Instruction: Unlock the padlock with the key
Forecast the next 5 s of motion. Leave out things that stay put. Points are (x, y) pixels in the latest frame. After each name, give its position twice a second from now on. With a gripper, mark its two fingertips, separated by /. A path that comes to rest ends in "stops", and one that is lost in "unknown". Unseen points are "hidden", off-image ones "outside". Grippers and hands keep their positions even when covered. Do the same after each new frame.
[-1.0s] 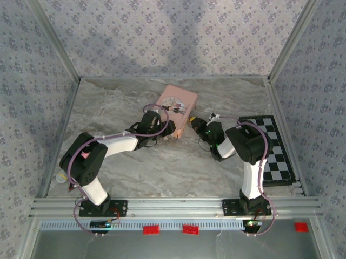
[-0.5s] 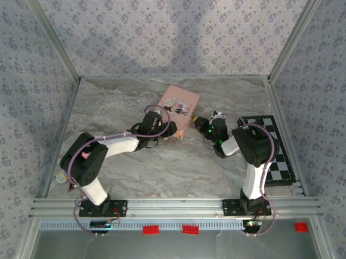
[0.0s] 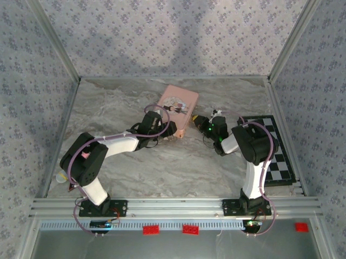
brass padlock: (193, 116) (195, 115) (195, 115) (195, 120) (196, 124) (195, 123) (196, 119) (198, 113) (201, 112) (201, 122) (205, 143)
robot's left gripper: (165, 131)/(174, 128) (165, 131)/(174, 128) (160, 141)/(170, 139) (157, 140)/(167, 137) (158, 134)/(169, 130) (160, 132)/(171, 127) (160, 130)/(171, 126) (160, 130)/(171, 126) (160, 130)/(171, 126) (154, 134)/(166, 131) (131, 142)/(144, 140)
robot's right gripper: (196, 117)/(196, 118) (196, 117)/(197, 117) (198, 115)/(198, 116) (197, 122)/(197, 122) (196, 128)/(197, 129) (195, 127)/(196, 127) (197, 120)/(198, 120) (198, 116)/(199, 116) (200, 112)/(201, 112) (200, 126)/(200, 126) (203, 149)/(204, 149)

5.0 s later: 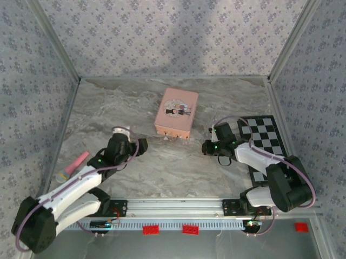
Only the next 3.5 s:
brass padlock: (205, 143) (204, 146) (205, 148) (205, 149) stops
robot's left gripper: (132, 141)/(145, 140) (111, 143)/(126, 141) (98, 146)/(118, 139) (92, 132)/(112, 128) (97, 127)/(117, 127) (100, 128)/(118, 128) (98, 124)/(117, 123) (98, 124)/(117, 123)
robot's right gripper: (203, 149)/(204, 149) (202, 152)/(205, 152) (207, 146)/(218, 147) (232, 128)/(248, 130) (239, 131)/(254, 134) (230, 126)/(245, 126) (230, 124)/(249, 125) (231, 124)/(249, 124)

